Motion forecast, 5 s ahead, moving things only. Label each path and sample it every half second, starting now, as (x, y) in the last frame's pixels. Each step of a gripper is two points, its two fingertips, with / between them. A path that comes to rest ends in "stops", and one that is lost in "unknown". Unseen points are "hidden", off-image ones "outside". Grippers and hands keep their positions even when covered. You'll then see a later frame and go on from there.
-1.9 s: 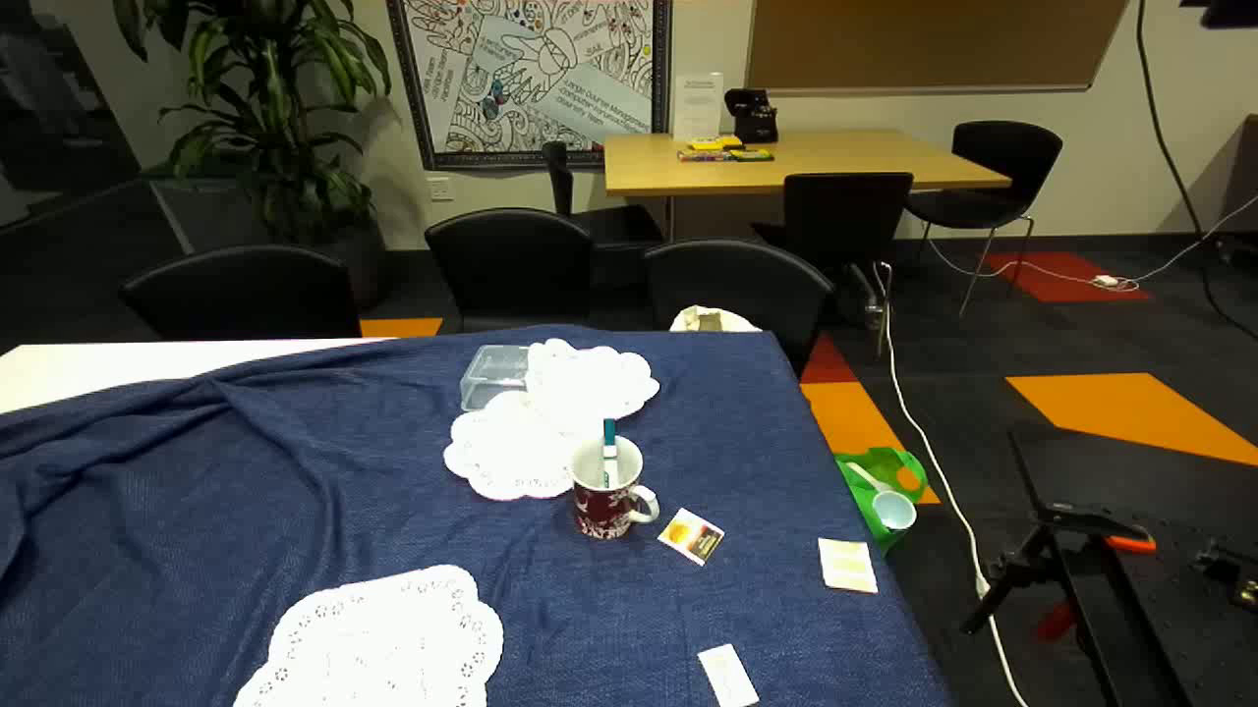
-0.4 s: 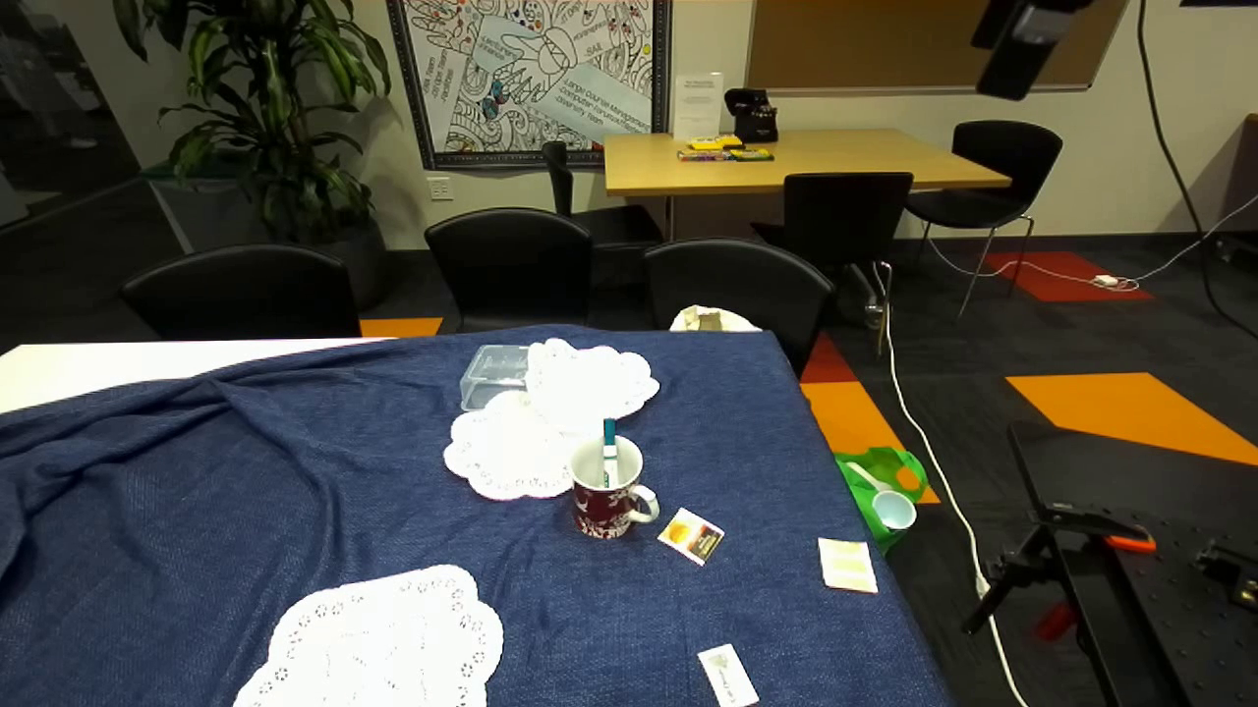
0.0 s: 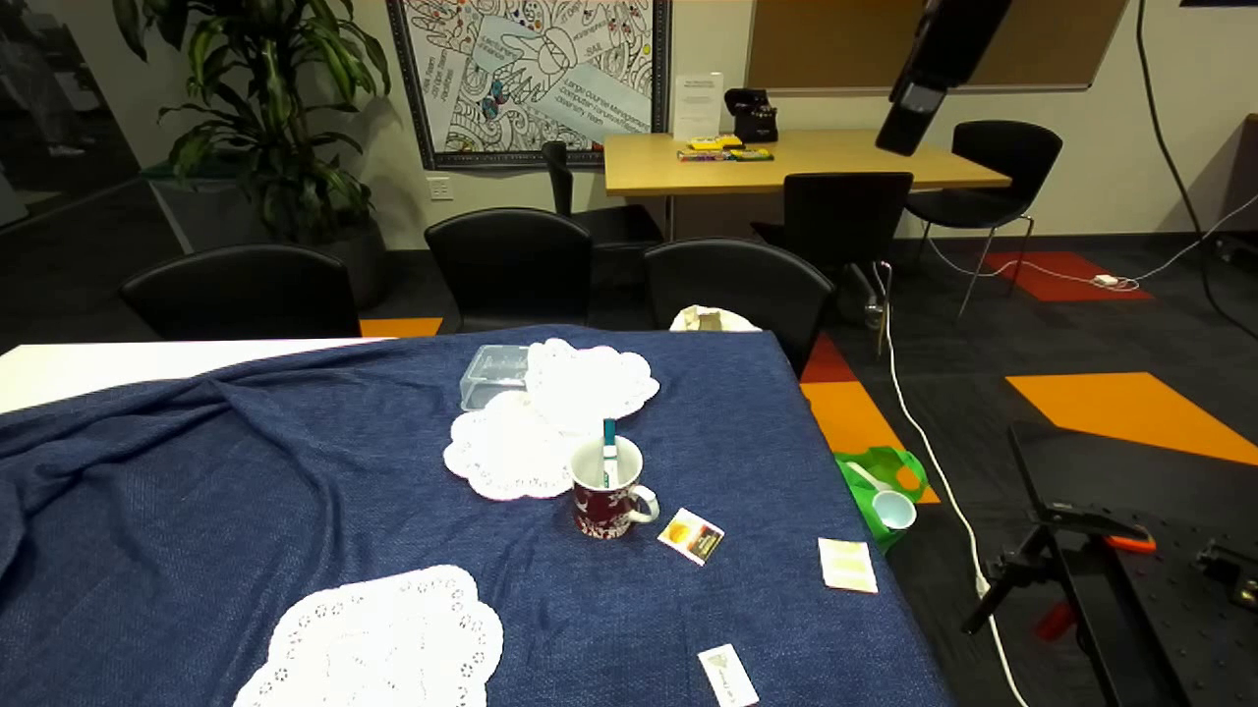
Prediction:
gripper: (893, 105)/(884, 148) (800, 182)/(767, 229) (783, 206)/(745, 254) (793, 182)/(730, 224) (757, 232)/(678, 258) (710, 292)/(633, 309) (684, 345)/(610, 362) (677, 381)/(607, 396) (676, 379)/(607, 394) (673, 399)/(604, 414) (648, 408)/(584, 419)

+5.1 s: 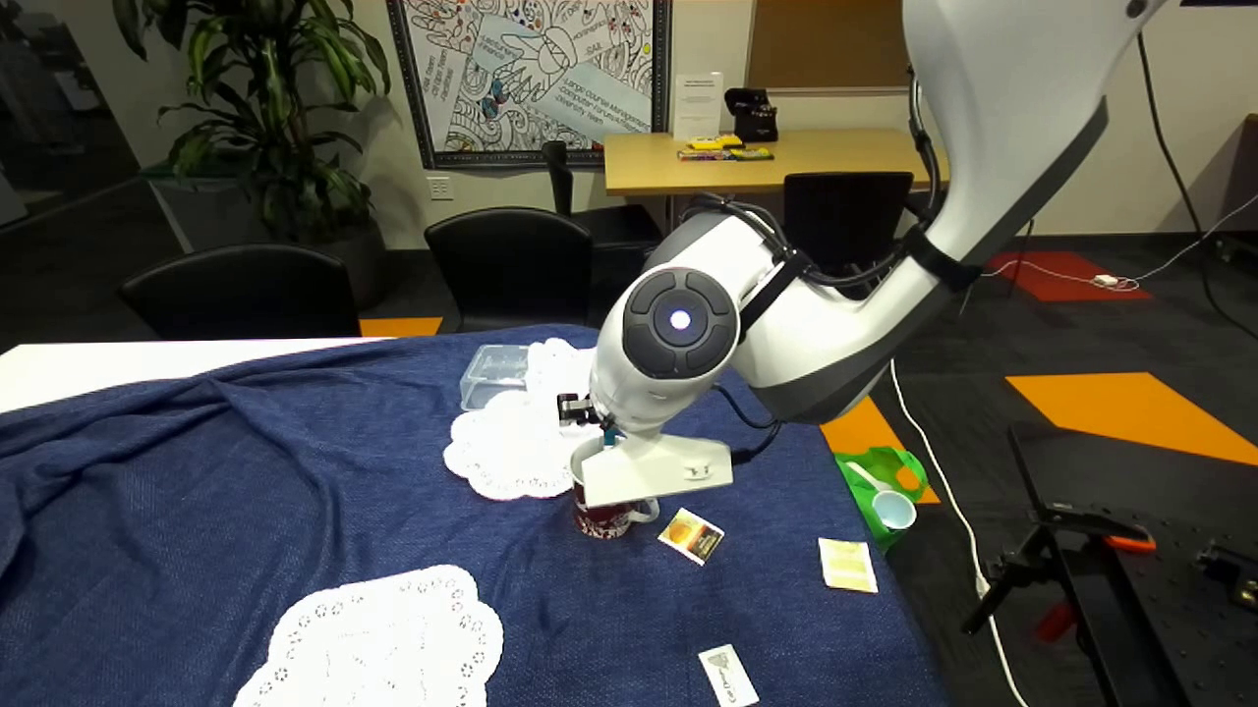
green and white marker: (611, 469) hidden hidden hidden hidden hidden (641, 369) (673, 361) (700, 364) (712, 372) (720, 382)
gripper: (643, 411)/(581, 420) (633, 419)/(579, 426) (624, 421)/(582, 426) (606, 425)/(592, 427) (589, 423)/(574, 425) (589, 377)/(572, 379) (631, 320)/(614, 321) (676, 299)/(661, 301) (703, 308)/(689, 310) (702, 314)/(688, 317) (709, 326)/(697, 330)

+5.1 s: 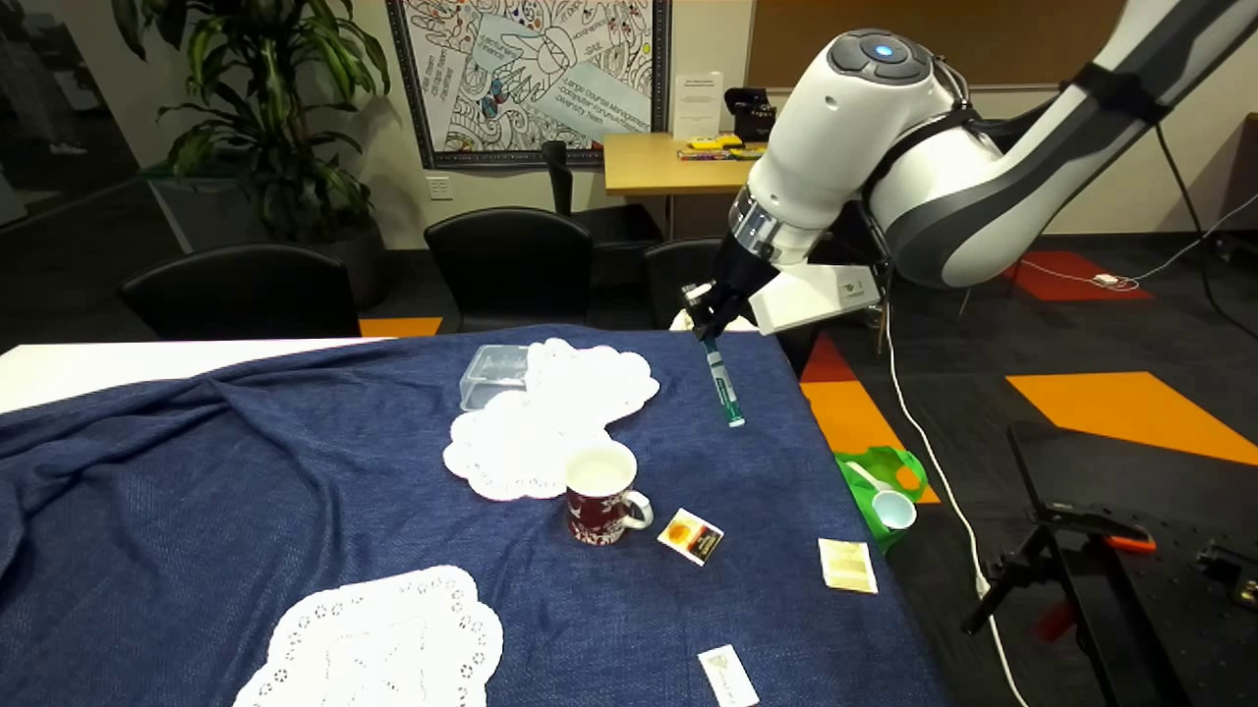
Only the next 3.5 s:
green and white marker: (721, 383) (734, 381) (746, 380) (747, 395) (741, 422) (734, 448) stops
gripper: (709, 331)/(697, 334) (716, 340)/(705, 344) (726, 321)/(715, 325) (730, 361)/(719, 366) (727, 393)/(716, 397) (729, 393)/(699, 406) (727, 349)/(675, 369) (739, 292)/(680, 307)

